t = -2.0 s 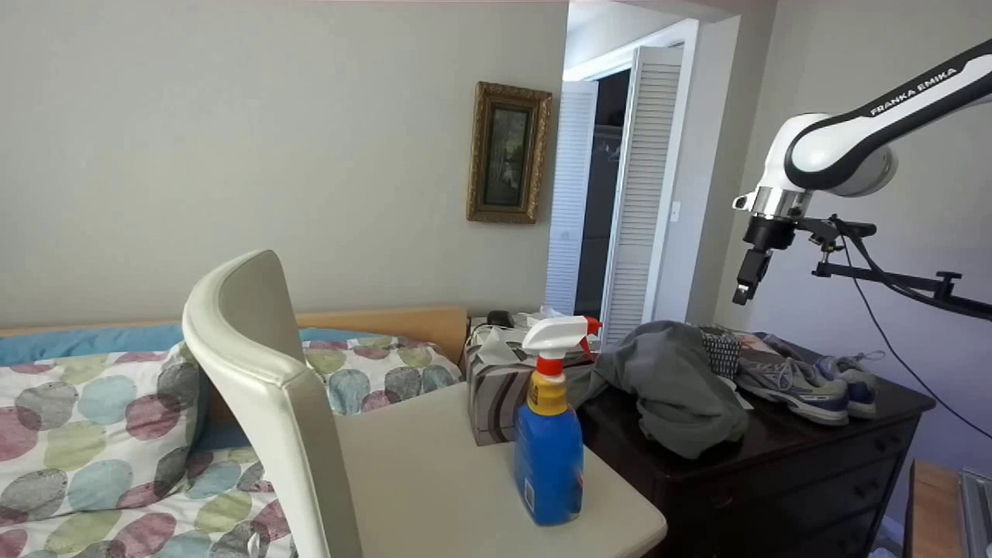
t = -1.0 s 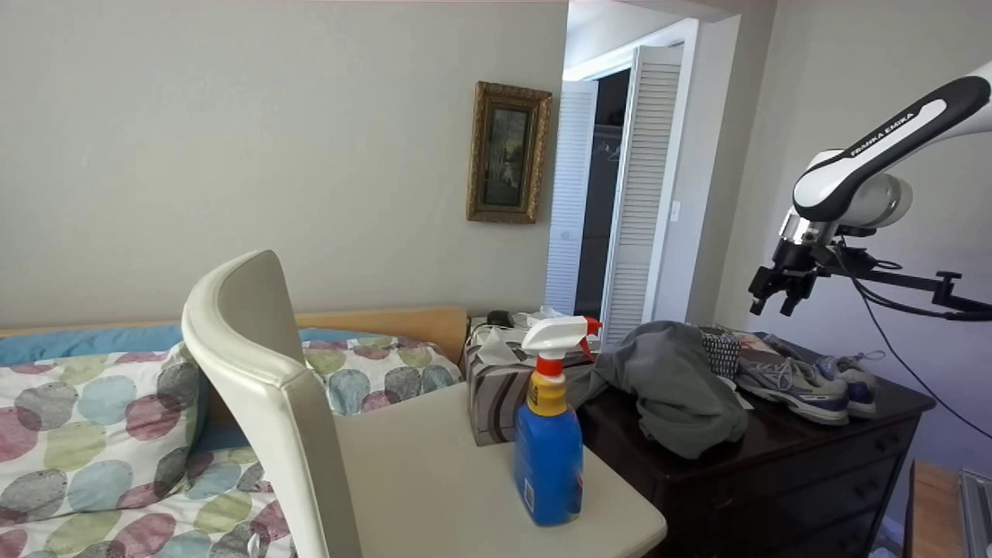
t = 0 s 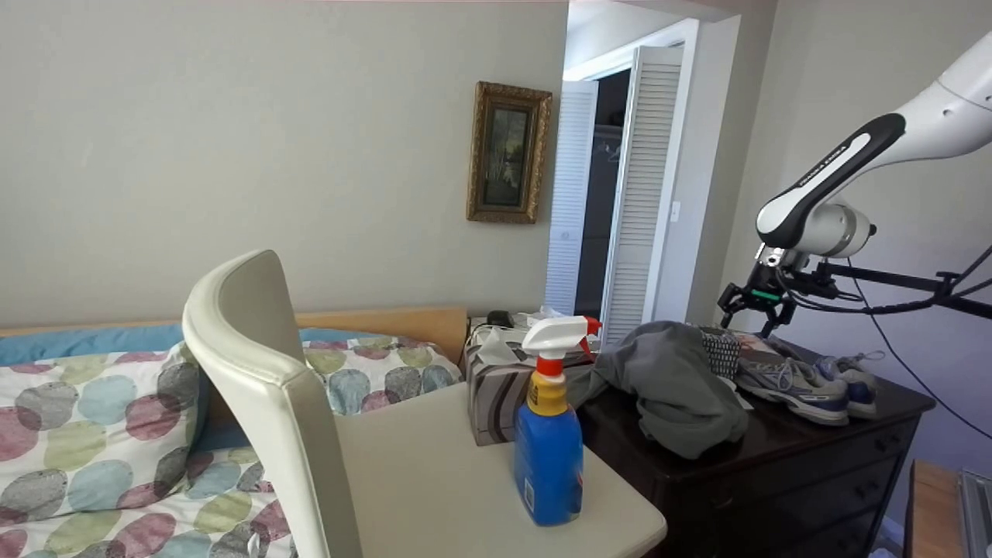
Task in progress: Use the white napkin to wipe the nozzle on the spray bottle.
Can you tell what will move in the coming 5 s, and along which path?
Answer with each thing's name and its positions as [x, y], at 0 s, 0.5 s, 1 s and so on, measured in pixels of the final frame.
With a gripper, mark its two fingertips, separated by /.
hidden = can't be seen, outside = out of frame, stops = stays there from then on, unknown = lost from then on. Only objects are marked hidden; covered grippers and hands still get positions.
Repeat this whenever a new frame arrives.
white napkin: [725, 391] [725, 391] [725, 391] [725, 391] [725, 391] [725, 391] [726, 391] [738, 393] [761, 393] [781, 355] [753, 336]
gripper: [762, 337]/[725, 328] [746, 354]/[708, 340] [731, 369]/[695, 354] [729, 371]/[693, 356] [731, 383]/[694, 369] [724, 394]/[696, 383] [713, 392]/[705, 389] [733, 399]/[732, 399] [774, 396]/[772, 396] [793, 355]/[792, 355] [772, 315]/[770, 314]

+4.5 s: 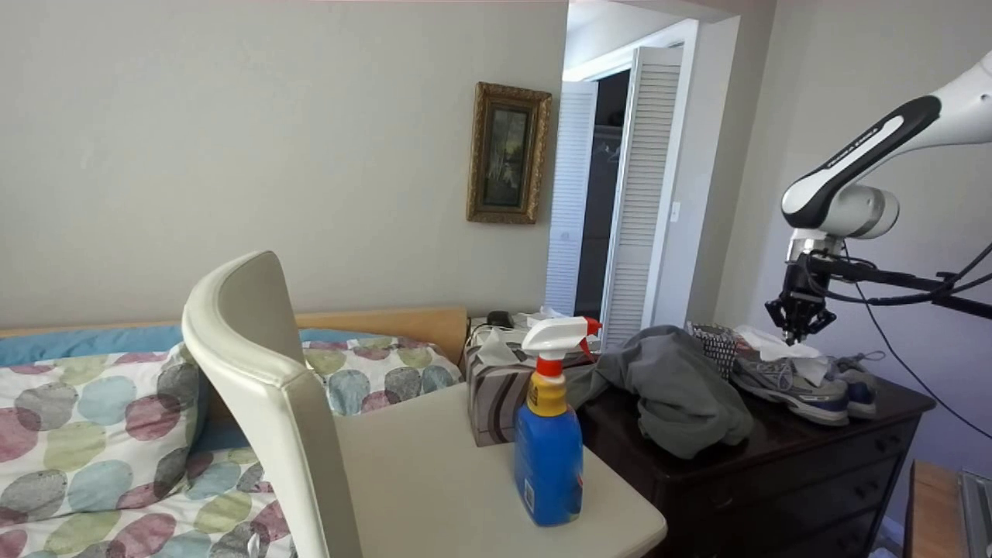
white napkin: [783, 352] [751, 334] [719, 322] [706, 341] [704, 341] [665, 320] [633, 329] [614, 332] [609, 339] stops
gripper: [793, 352]/[792, 351] [769, 313]/[767, 313] [710, 319]/[709, 318] [691, 334]/[691, 334] [688, 332]/[687, 331] [649, 303]/[649, 303] [616, 317]/[615, 316] [594, 325]/[594, 324] [589, 334]/[589, 334] [591, 334]/[591, 333] [588, 322]/[588, 321]

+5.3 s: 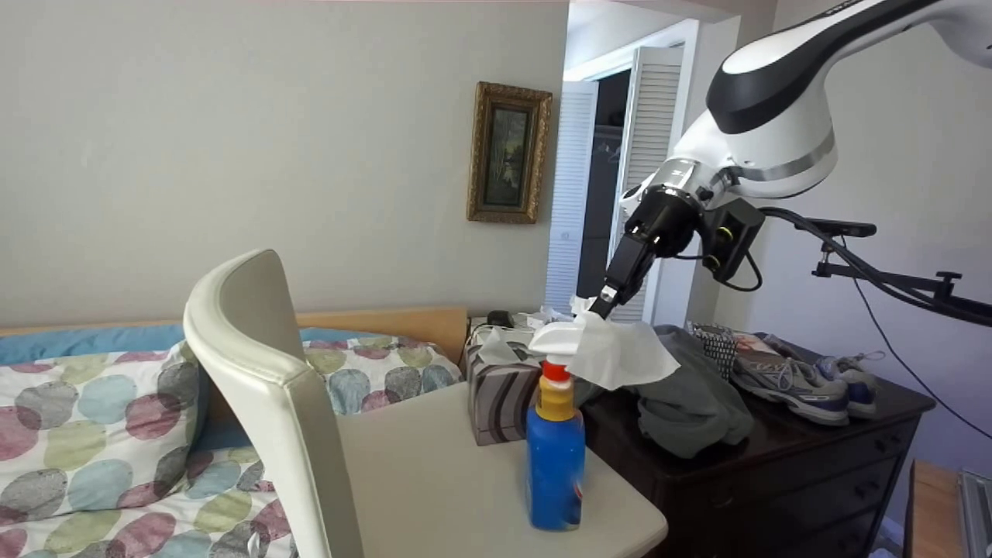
white napkin: [608, 347] [629, 348] [649, 349] [645, 365] [638, 362] [631, 357] [641, 331] [644, 290] [704, 294] [747, 305] [763, 319]
gripper: [597, 321]/[596, 320] [617, 313]/[617, 312] [624, 317]/[624, 316] [622, 338]/[622, 337] [618, 349]/[617, 348] [611, 336]/[610, 335] [621, 316]/[620, 315] [629, 246]/[628, 246] [706, 276]/[705, 276] [759, 289]/[758, 289] [761, 293]/[760, 292]

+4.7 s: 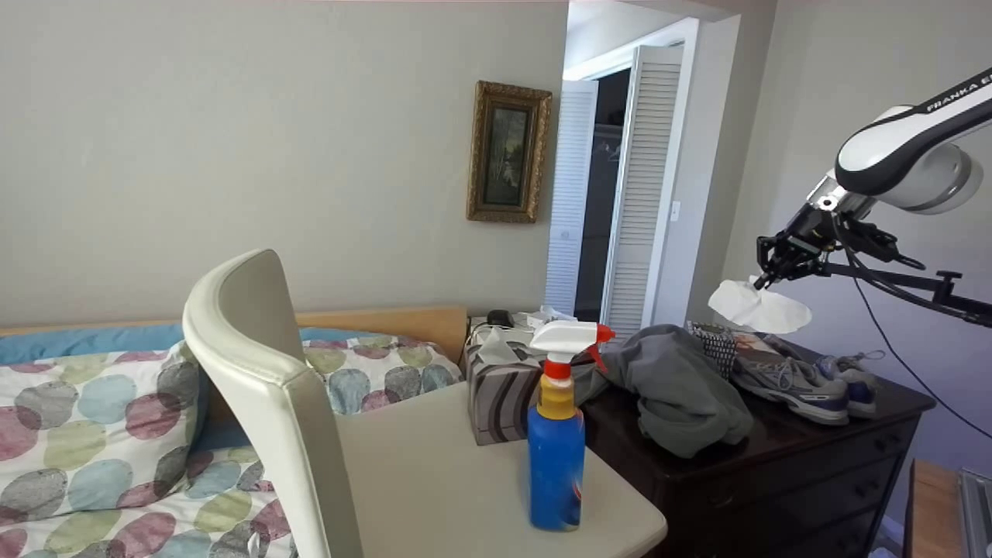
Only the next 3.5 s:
white napkin: [758, 307] [766, 325] [775, 360] [779, 382] [776, 388] [769, 398] [761, 406] [759, 409]
gripper: [759, 290]/[757, 290] [768, 304]/[767, 303] [779, 349]/[777, 349] [780, 367]/[779, 366] [779, 372]/[778, 372] [770, 382]/[768, 382] [764, 396]/[761, 395] [781, 386]/[756, 380]

